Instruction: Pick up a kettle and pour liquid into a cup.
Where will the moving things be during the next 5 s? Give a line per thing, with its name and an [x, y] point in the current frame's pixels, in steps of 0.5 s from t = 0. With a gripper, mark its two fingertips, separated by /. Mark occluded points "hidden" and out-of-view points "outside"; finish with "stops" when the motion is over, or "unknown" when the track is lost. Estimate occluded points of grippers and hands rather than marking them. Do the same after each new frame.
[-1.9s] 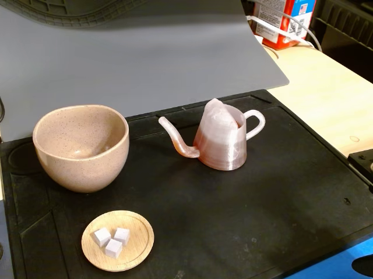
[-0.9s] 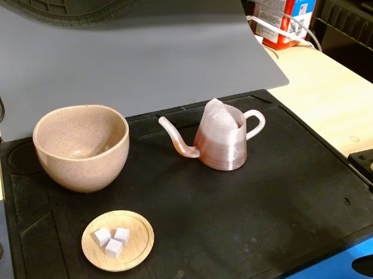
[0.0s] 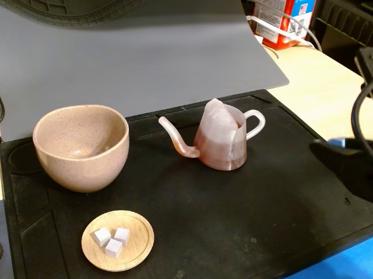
translucent pink kettle: [219, 137] [219, 137] [219, 137] [219, 137] [219, 137] [219, 137] [219, 137] [219, 137] [224, 129] [208, 97] [196, 71]
gripper: [317, 145]/[308, 145] [315, 131]/[304, 137] [280, 116]/[262, 126] [265, 108]/[247, 119] [260, 112]/[244, 124] [248, 110]/[229, 125] [253, 104]/[234, 118] [255, 96]/[250, 100] [261, 88]/[260, 89] [238, 61]/[236, 62] [239, 28]/[237, 29]

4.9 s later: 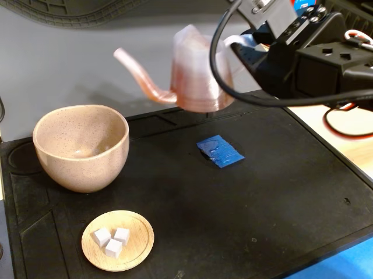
translucent pink kettle: [195, 72] [200, 69] [200, 74] [198, 68] [199, 62] [199, 61] [204, 70] [212, 104] [211, 133] [213, 132] [216, 131]
gripper: [237, 28]/[235, 30] [241, 27]/[239, 28] [230, 19]/[228, 21] outside/[218, 2] outside outside outside [247, 63]/[246, 65] [248, 98]/[247, 99] [248, 85]/[247, 86] [250, 91]/[249, 92]

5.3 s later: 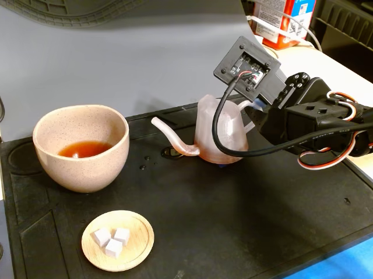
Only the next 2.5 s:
gripper: [250, 90]/[249, 91] [248, 97]/[239, 106] [259, 103]/[250, 112] [303, 63]/[303, 63] [367, 30]/[367, 30] [355, 168]/[355, 168]

